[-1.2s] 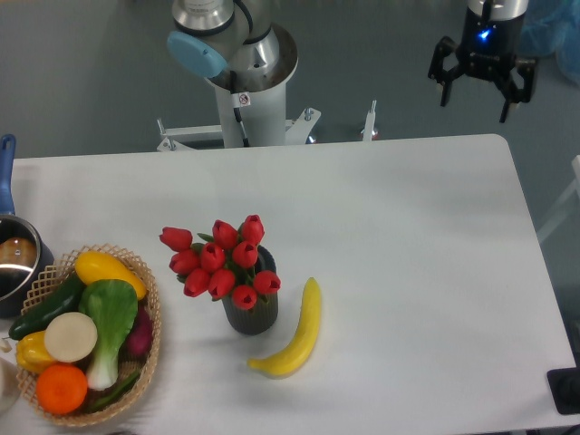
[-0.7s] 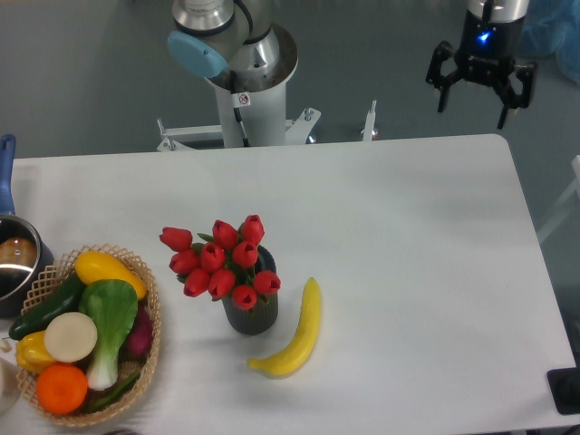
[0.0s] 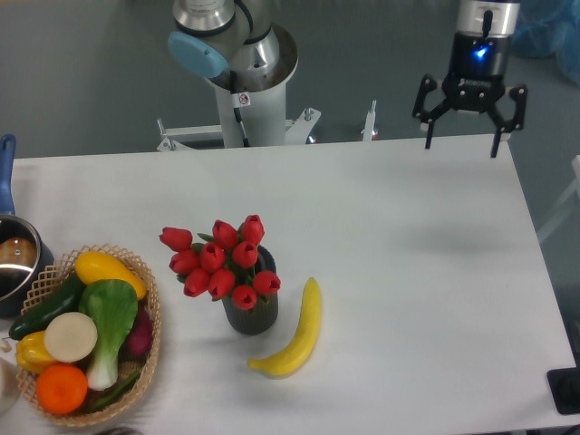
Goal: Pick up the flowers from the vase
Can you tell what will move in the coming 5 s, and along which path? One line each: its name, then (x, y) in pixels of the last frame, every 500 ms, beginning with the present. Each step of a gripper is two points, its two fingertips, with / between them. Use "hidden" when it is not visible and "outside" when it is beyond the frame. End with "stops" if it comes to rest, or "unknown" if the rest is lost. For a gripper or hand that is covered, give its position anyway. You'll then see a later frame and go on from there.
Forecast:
gripper: (489, 157)/(430, 150) (458, 187)/(400, 172) (387, 234)/(335, 209) (351, 244)/(301, 213) (317, 268)/(271, 233) (295, 275)/(252, 238) (281, 290)/(240, 250) (273, 295)/(234, 255) (262, 296)/(226, 257) (255, 291)/(233, 268) (247, 287)/(230, 269)

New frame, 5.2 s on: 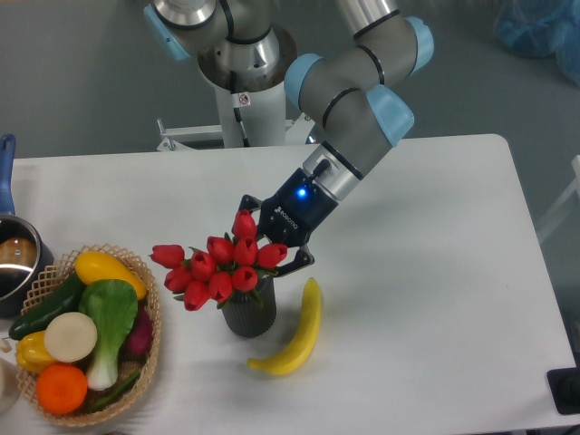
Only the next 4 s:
red tulip bouquet: (226, 270) (221, 252) (214, 225) (208, 194) (221, 177) (226, 156) (305, 151) (407, 150) (509, 149)
gripper: (245, 284)/(229, 267) (241, 270)/(224, 253) (233, 245)/(214, 228) (222, 220)/(203, 202) (248, 206)/(227, 188) (249, 184)/(226, 167) (314, 173)/(288, 158) (473, 153)/(444, 144) (520, 163)/(492, 156)

